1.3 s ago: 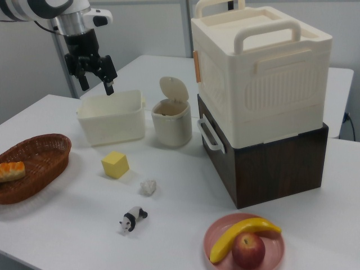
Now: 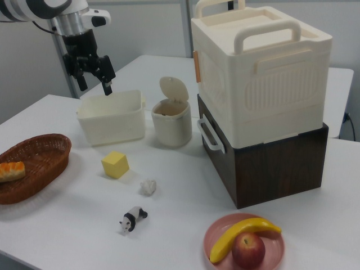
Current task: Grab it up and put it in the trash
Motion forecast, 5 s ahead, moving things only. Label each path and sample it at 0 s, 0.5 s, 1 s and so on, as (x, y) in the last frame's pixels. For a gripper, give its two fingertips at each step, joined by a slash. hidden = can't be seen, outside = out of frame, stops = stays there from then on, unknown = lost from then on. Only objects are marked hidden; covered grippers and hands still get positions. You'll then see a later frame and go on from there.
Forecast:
white crumpled paper ball: (148, 187) (148, 187) (148, 187) (148, 187) (148, 187) (148, 187) (150, 187) (152, 182) (155, 131) (164, 112) (168, 103)
gripper: (109, 94)/(86, 90) (107, 99)/(85, 95) (109, 102)/(87, 98) (125, 128)/(105, 122) (142, 166)/(123, 157) (152, 182)/(133, 173) (160, 190)/(142, 182) (158, 187)/(154, 185) (160, 129)/(156, 128) (166, 105)/(163, 105) (175, 98)/(172, 98)

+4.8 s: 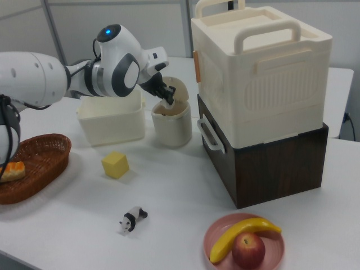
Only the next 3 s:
gripper: (171, 102)/(168, 101) (174, 99)/(171, 98) (179, 98)/(162, 96) (179, 92)/(159, 90) (156, 102)/(136, 99) (126, 107)/(106, 105) (114, 106)/(92, 103)

